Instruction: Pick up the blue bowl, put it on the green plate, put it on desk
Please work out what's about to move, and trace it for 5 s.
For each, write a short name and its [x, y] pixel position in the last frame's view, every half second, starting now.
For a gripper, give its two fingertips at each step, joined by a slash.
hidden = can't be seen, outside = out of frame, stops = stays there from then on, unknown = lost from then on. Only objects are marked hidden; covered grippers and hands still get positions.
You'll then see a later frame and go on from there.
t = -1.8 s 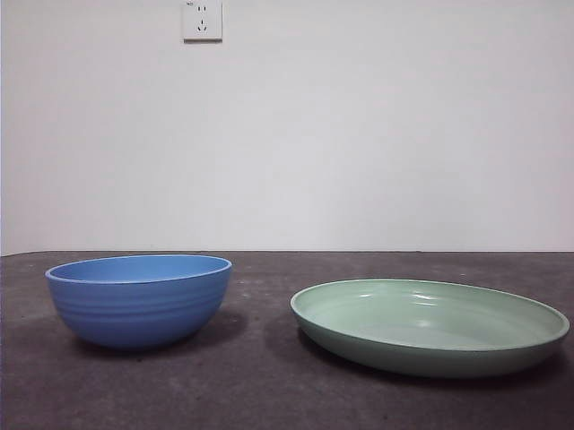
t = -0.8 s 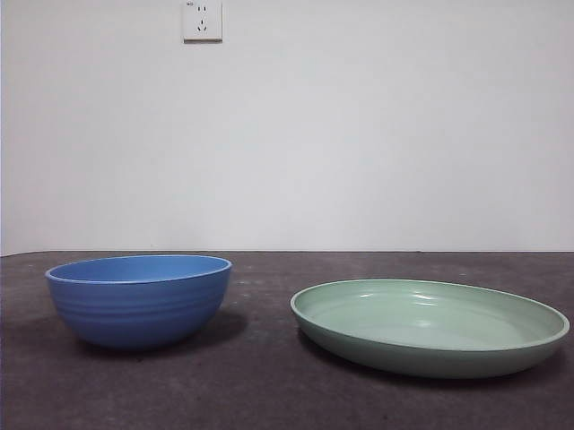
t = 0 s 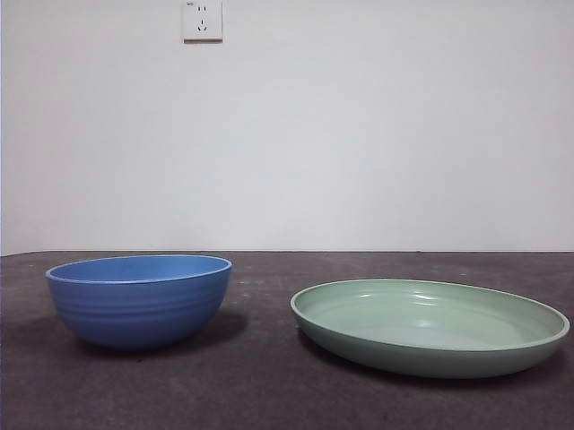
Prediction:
blue bowl: [138, 301] [138, 301] [138, 301] [138, 301] [138, 301] [136, 299] [165, 236] [263, 169] [379, 210] [425, 267] [428, 294]
left gripper: outside outside [0, 139]/[58, 105] [0, 244]/[83, 213] [19, 304]/[107, 277] [50, 303]/[85, 292] [95, 238]/[105, 235] [194, 177]/[203, 173] [305, 214]/[313, 210] [344, 259]/[353, 256] [336, 271]/[364, 267]

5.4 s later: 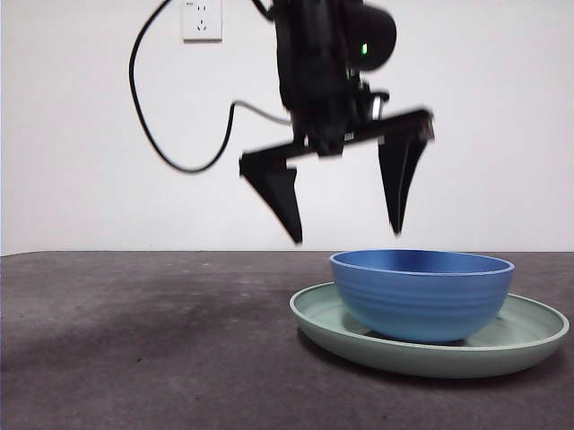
blue bowl: [422, 296] [422, 296] [422, 296] [422, 296] [422, 296] [422, 296] [422, 296] [422, 296] [422, 296] [422, 296] [396, 276]
green plate: [430, 328] [430, 328] [430, 328] [430, 328] [430, 328] [430, 328] [430, 328] [430, 328] [430, 327] [430, 327] [406, 308]
left gripper: [299, 243]/[397, 235] [311, 67]/[405, 43] outside outside outside outside outside outside outside outside outside
right gripper: outside outside outside outside outside [551, 53]/[572, 76] [544, 215]/[572, 235] [533, 281]/[572, 298] [522, 309]/[551, 319] [511, 330]/[524, 332] [487, 301]/[496, 303]

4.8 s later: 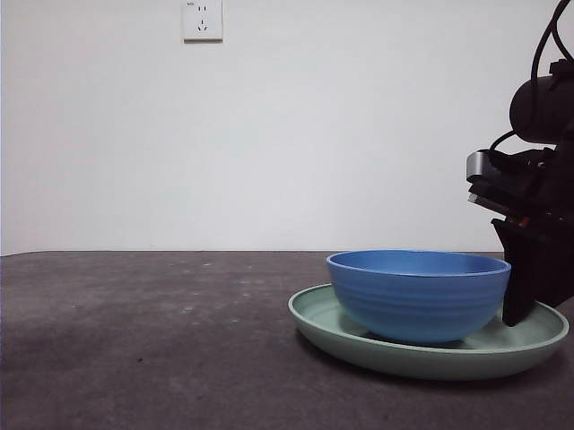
blue bowl: [418, 297] [358, 242] [230, 255] [245, 288] [239, 289] stops
green plate: [428, 330] [367, 273] [231, 288] [245, 319] stops
right gripper: [509, 325]/[518, 327] [448, 260]/[457, 263] [331, 273]/[340, 277] [342, 306]/[355, 309] [356, 205]/[411, 230] [414, 82]/[493, 119] outside outside outside outside outside

